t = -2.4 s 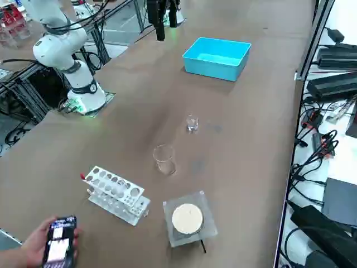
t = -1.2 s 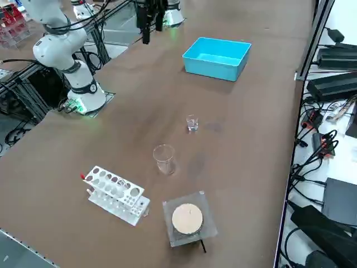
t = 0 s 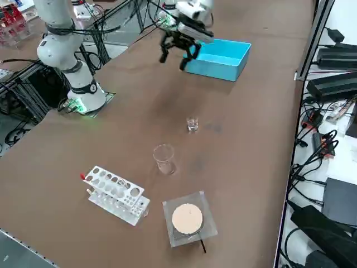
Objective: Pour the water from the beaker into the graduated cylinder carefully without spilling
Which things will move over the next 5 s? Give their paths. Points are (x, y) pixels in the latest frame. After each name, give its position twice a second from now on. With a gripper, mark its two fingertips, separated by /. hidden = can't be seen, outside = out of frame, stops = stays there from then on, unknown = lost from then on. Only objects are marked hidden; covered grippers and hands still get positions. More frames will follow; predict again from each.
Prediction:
gripper: (162, 63)/(182, 70) (176, 84)/(194, 92) (180, 101)/(197, 108) (182, 110)/(200, 115) (182, 114)/(200, 119) (182, 119)/(200, 124) (182, 121)/(200, 126) (183, 124)/(200, 128) (185, 126)/(197, 129) (184, 124)/(196, 128) (179, 126)/(192, 131)

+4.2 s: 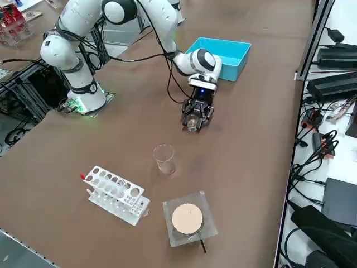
small clear glass beaker: (192, 123) (189, 123) (183, 128) (175, 136) (173, 133) (171, 131) (168, 132) (166, 134) (163, 137) (162, 137) (165, 132)
gripper: (185, 125)/(197, 129) (181, 124)/(194, 128) (176, 133)/(189, 139) (167, 138)/(180, 144) (167, 131)/(180, 138) (165, 134)/(178, 141) (161, 132)/(174, 138) (158, 135)/(171, 142) stops

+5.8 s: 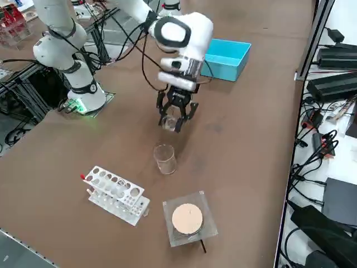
small clear glass beaker: (170, 123) (182, 108) (191, 105) (195, 113) (194, 120) (192, 128) stops
gripper: (162, 127)/(176, 133) (173, 107)/(186, 111) (187, 105)/(200, 108) (188, 117)/(200, 120) (186, 125)/(199, 128) (186, 131)/(197, 134) (185, 131)/(197, 134) (183, 125)/(200, 130) (190, 104)/(207, 110) (189, 83)/(208, 90) (186, 70)/(206, 75)

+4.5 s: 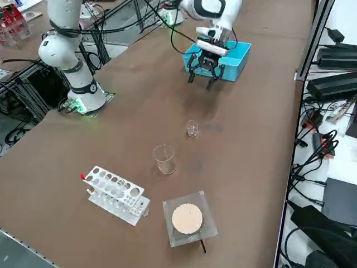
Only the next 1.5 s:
gripper: (189, 83)/(208, 90) (186, 70)/(206, 75) (176, 60)/(195, 58) (167, 48)/(179, 36)

